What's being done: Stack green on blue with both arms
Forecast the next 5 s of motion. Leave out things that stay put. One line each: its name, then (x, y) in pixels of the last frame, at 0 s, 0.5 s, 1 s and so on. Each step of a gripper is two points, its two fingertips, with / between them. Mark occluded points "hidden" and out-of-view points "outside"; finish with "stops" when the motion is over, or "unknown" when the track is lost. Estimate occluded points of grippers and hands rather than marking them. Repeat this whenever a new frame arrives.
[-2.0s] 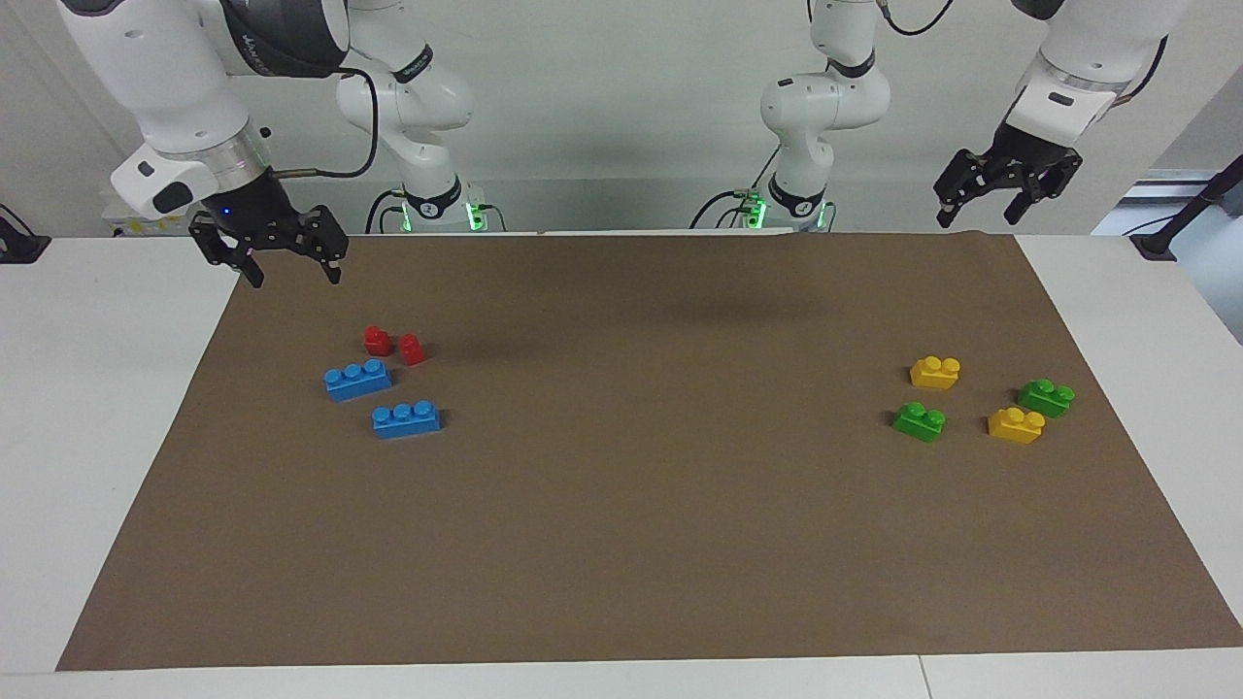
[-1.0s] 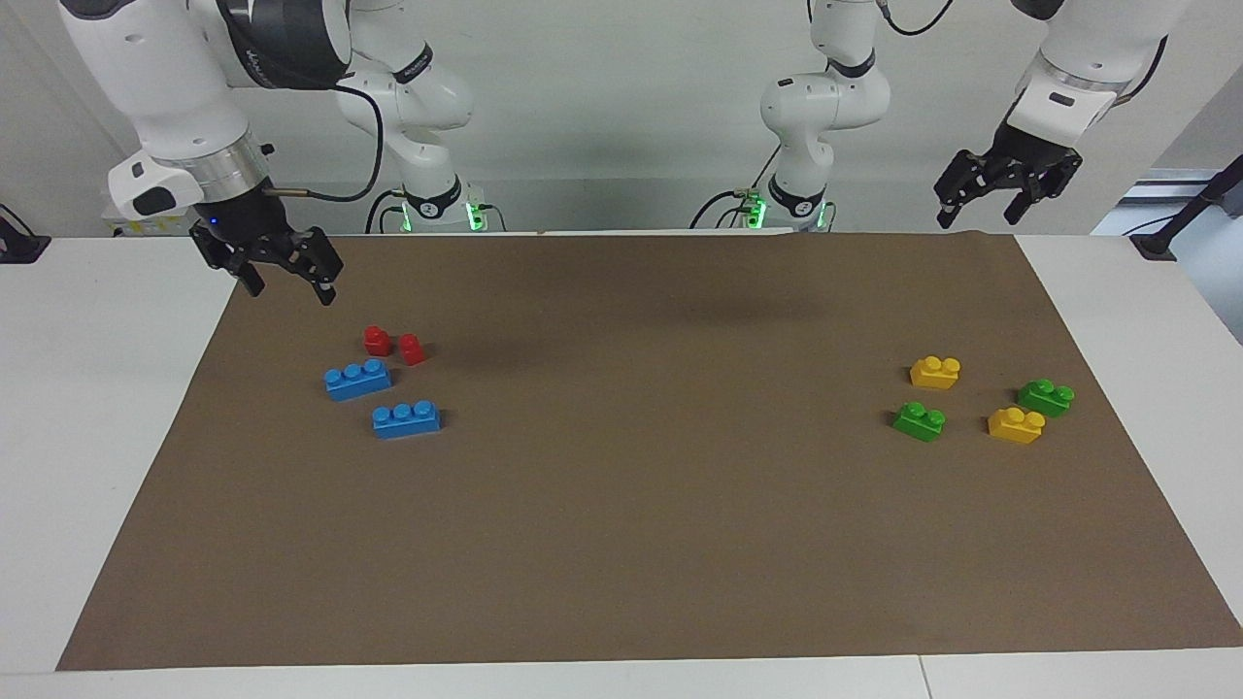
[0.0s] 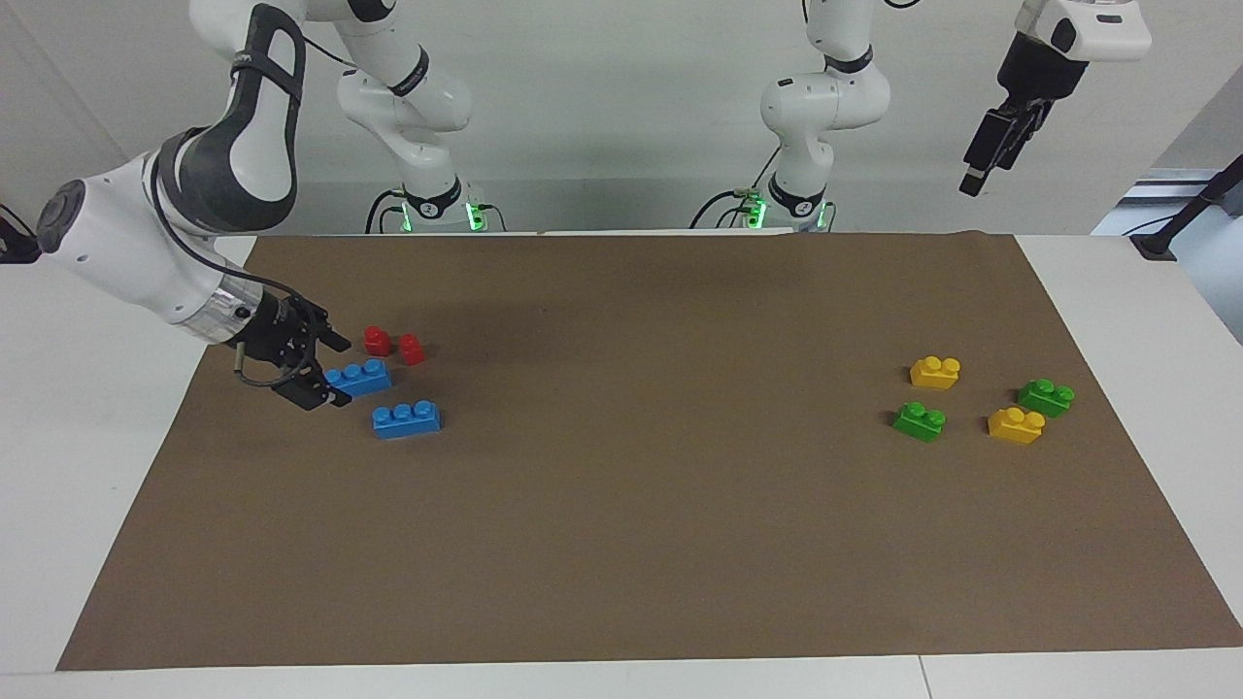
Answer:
long blue brick: (406, 419) (406, 419) (406, 419) (406, 419) (406, 420) (406, 419) (458, 392) (570, 354) (630, 362) (651, 355) (668, 352)
green brick: (919, 421) (919, 421) (919, 421) (919, 421) (919, 421) (919, 421) (919, 421) (919, 421) (918, 422) (909, 421) (864, 390)
robot's left gripper: (974, 190)/(1004, 165) (964, 183)/(991, 155) (948, 212)/(968, 179) (945, 284)/(955, 247) (943, 362)/(947, 321) (945, 401)/(946, 358) (953, 433)/(951, 387) (952, 452)/(946, 407) (939, 452)/(935, 415) (933, 442)/(931, 426) (888, 405)/(884, 387)
robot's right gripper: (347, 351)/(348, 401) (364, 380)/(367, 429) (373, 399)/(379, 446) (382, 403)/(387, 448) (391, 412)/(393, 449) (390, 426)/(392, 442) (428, 394)/(430, 413) (551, 351)/(552, 371) (609, 359)/(608, 377) (636, 347)/(636, 363) (650, 352)/(651, 366)

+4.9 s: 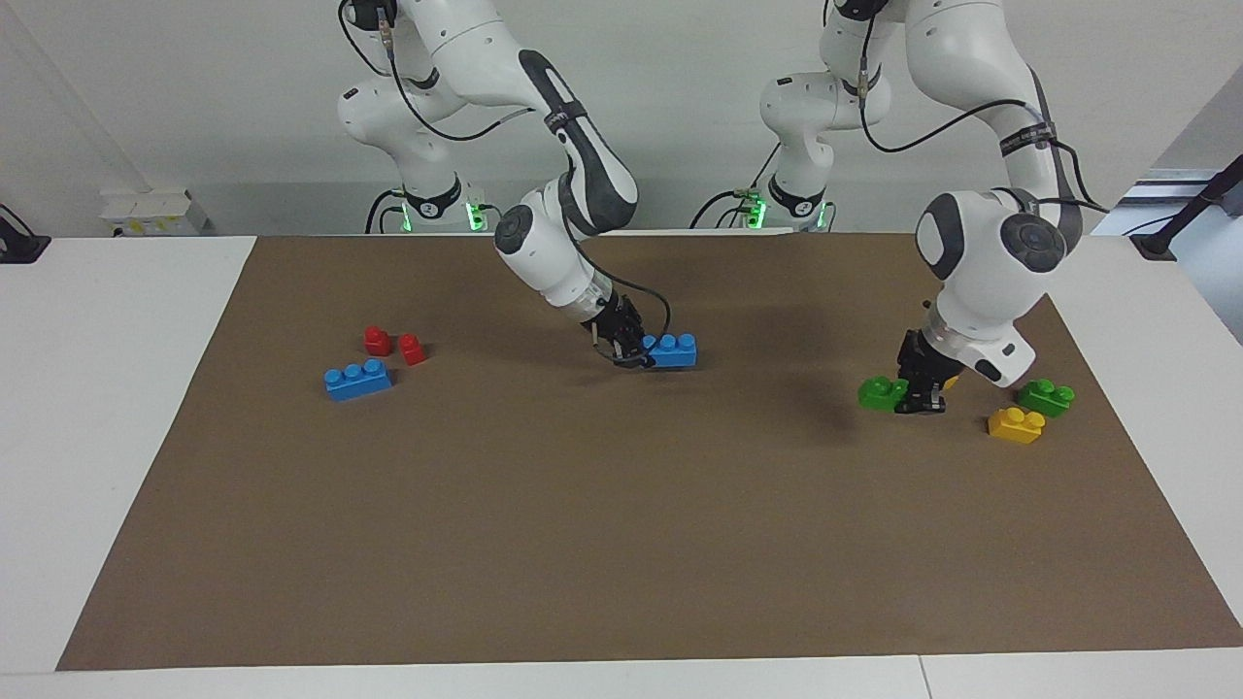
green brick: (882, 394) (771, 370) (693, 346) (669, 335) (671, 341) (671, 347) stops
robot's left gripper: (902, 410)/(898, 392) (792, 386)/(785, 368) (708, 355)/(702, 339) (691, 347)/(685, 332) (693, 356)/(688, 342) (692, 358)/(687, 345) (691, 365)/(686, 351) (729, 386)/(718, 349) (806, 398)/(790, 357) (861, 396)/(863, 352) (897, 383)/(928, 345)
robot's right gripper: (651, 350)/(652, 365) (649, 355)/(650, 370) (646, 363)/(647, 377) (646, 363)/(647, 378) (646, 363)/(647, 378) (646, 363)/(646, 378) (646, 363)/(646, 378) (638, 357)/(639, 387) (581, 367)/(580, 411) (449, 345)/(467, 387) (328, 303)/(379, 322)

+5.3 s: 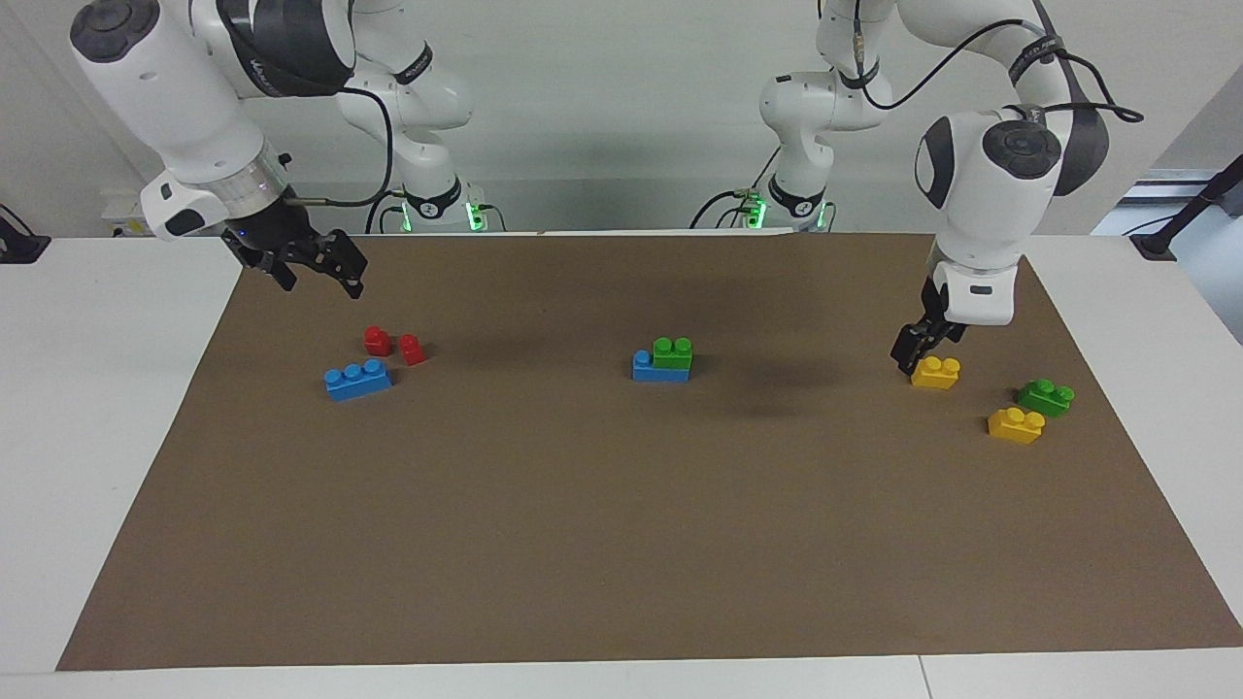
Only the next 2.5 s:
robot's left gripper: (912, 368)/(954, 338) (933, 317)/(990, 302) (938, 264)/(1000, 257) (958, 254)/(1021, 255) (968, 258)/(1034, 262) unknown
robot's right gripper: (293, 285)/(355, 292) (267, 283)/(337, 283) stops

